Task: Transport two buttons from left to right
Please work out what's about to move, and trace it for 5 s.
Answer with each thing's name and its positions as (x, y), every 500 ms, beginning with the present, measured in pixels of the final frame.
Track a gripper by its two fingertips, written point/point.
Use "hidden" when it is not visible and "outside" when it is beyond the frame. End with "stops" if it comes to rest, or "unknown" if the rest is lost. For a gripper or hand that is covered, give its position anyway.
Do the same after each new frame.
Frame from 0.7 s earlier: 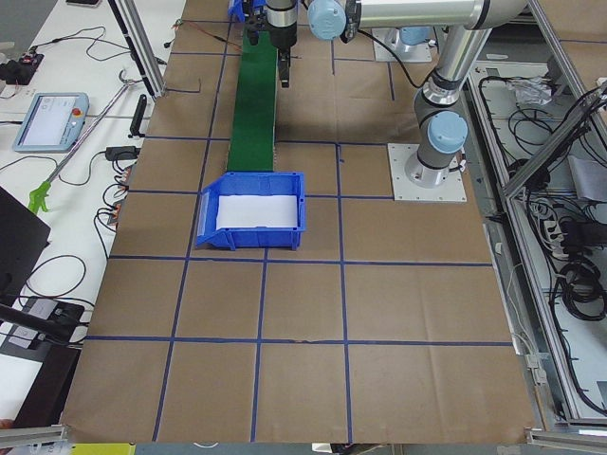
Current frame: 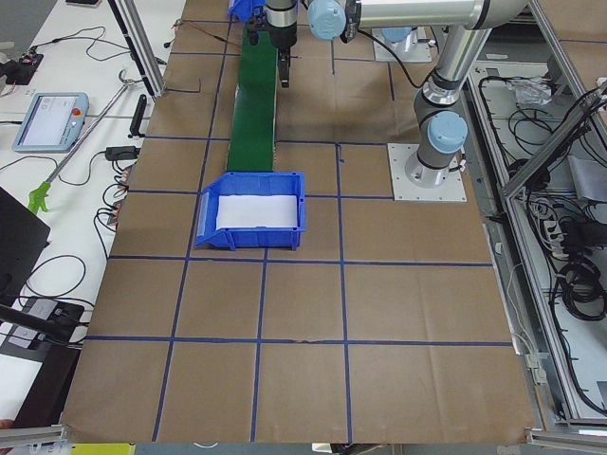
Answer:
robot's right gripper: outside outside outside outside (256, 0)/outside (257, 2)/outside (256, 1)/outside outside outside outside outside

